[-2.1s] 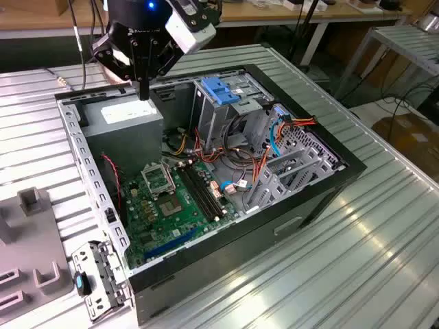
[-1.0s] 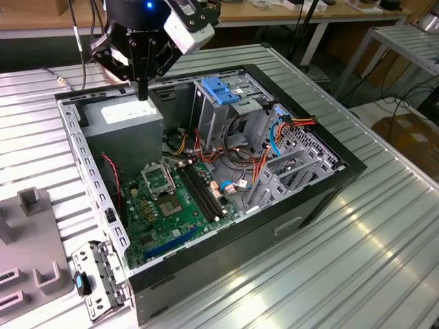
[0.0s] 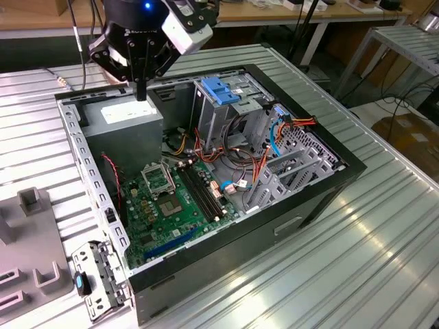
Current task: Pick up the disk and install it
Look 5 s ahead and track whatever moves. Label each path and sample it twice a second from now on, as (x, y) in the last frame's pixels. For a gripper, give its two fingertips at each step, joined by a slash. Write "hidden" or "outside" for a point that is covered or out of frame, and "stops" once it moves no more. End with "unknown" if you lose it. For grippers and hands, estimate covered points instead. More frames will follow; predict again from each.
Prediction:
gripper: (142, 100)/(142, 100) (142, 100)/(141, 100) (141, 100)/(141, 100) (141, 100)/(140, 100) (140, 100)/(140, 100) (139, 100)/(139, 101) (138, 101)/(137, 101) (137, 101)/(136, 101) (135, 101)/(135, 101) stops

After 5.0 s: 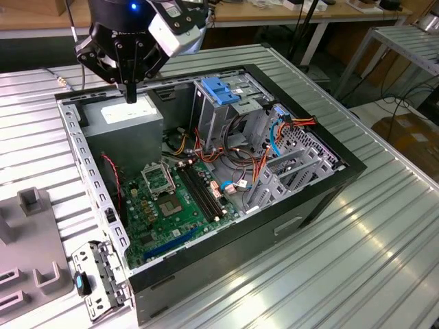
gripper: (133, 102)/(132, 102) (131, 102)/(131, 102) (131, 102)/(130, 102) (130, 103)/(130, 103) (129, 103)/(129, 103) (128, 103)/(128, 103) (127, 104)/(127, 104) (126, 104)/(126, 104) stops

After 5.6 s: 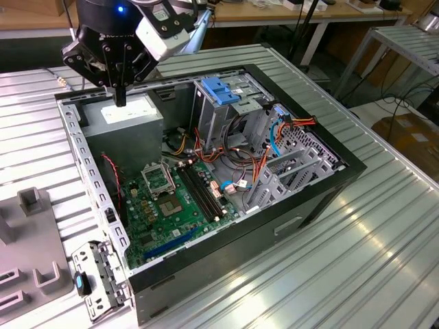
gripper: (123, 105)/(122, 105) (121, 106)/(121, 106) (121, 106)/(120, 106) (120, 106)/(119, 106) (119, 107)/(118, 107) (118, 107)/(117, 107) (117, 107)/(116, 108) (116, 108)/(115, 108) (114, 108)/(113, 109) (110, 109)/(110, 109) (108, 110)/(108, 110)

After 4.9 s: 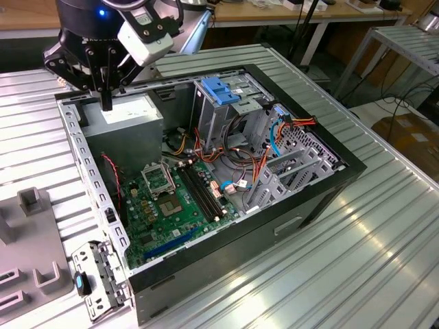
gripper: (109, 110)/(108, 110) (107, 110)/(106, 110) (105, 111)/(105, 111) (104, 111)/(104, 111) (103, 112)/(103, 112) (102, 112)/(101, 112) (101, 112)/(100, 112) (100, 113)/(99, 113) stops

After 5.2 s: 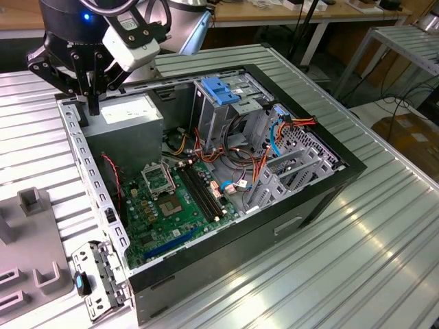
gripper: (96, 114)/(96, 114) (95, 115)/(95, 115) (92, 116)/(91, 116) (83, 118)/(83, 118) (71, 122)/(70, 122) (68, 122)/(67, 123) (64, 123)/(64, 124) (62, 124)/(62, 124) (59, 125)/(59, 125) (56, 126)/(56, 126) (54, 127)/(53, 127)

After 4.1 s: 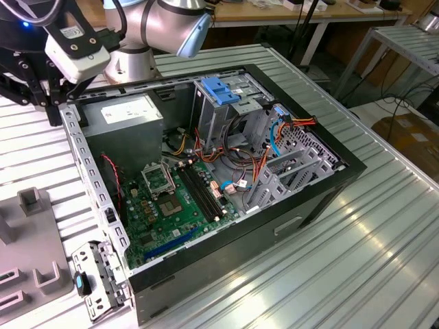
gripper: (59, 125)/(58, 125) (56, 126)/(55, 126) (53, 127)/(53, 127) (50, 128)/(50, 128) (48, 129)/(47, 129) (46, 129)/(45, 129) (44, 130)/(43, 130) (42, 131)/(42, 131) (38, 132)/(38, 132) (36, 133)/(35, 133) (33, 133)/(32, 134)

